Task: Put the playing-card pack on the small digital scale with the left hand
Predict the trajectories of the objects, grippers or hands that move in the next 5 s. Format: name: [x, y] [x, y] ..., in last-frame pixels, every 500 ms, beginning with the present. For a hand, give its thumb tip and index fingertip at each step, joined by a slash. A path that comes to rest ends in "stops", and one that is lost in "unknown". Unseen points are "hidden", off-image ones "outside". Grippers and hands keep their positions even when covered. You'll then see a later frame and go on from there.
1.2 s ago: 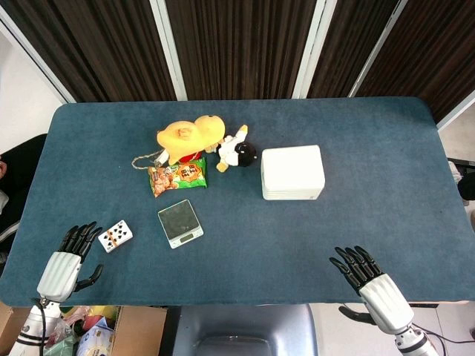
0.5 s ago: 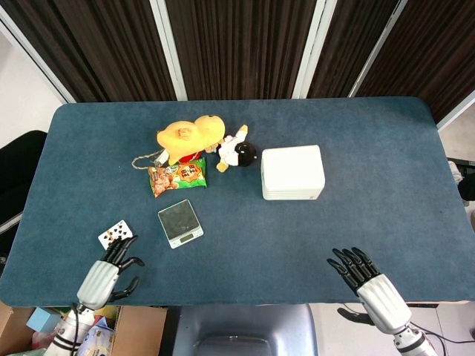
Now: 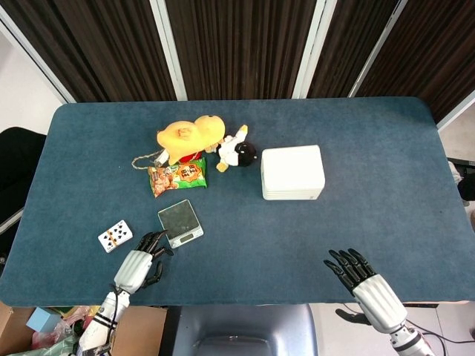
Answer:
playing-card pack: [115, 236] [115, 236] [115, 236] [115, 236] [115, 236] [115, 236] [115, 236] [115, 236] [116, 236] [116, 232] [128, 223]
left robot hand: [160, 263]/[173, 254] [160, 257]/[172, 247] [160, 255]/[173, 243] [160, 257]/[174, 243] [161, 258]/[175, 244] [161, 258]/[172, 239] [148, 250]/[154, 218] [117, 248]/[117, 217] [115, 247]/[114, 221] [115, 243]/[113, 222] [127, 234]/[125, 212]

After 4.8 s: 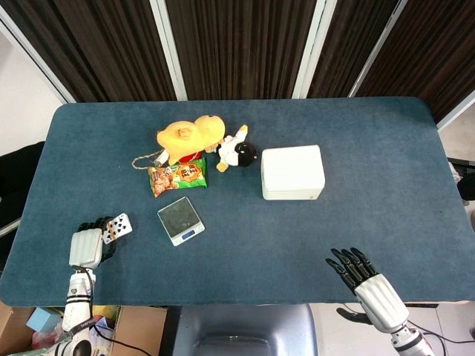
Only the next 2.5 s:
playing-card pack: [115, 228] [148, 214] [174, 214] [179, 216] stops
left robot hand: [114, 240]/[112, 218] [146, 225]/[145, 204] [170, 225]/[171, 203] [173, 228]/[176, 201] [160, 236]/[164, 205] [102, 254]/[106, 220]

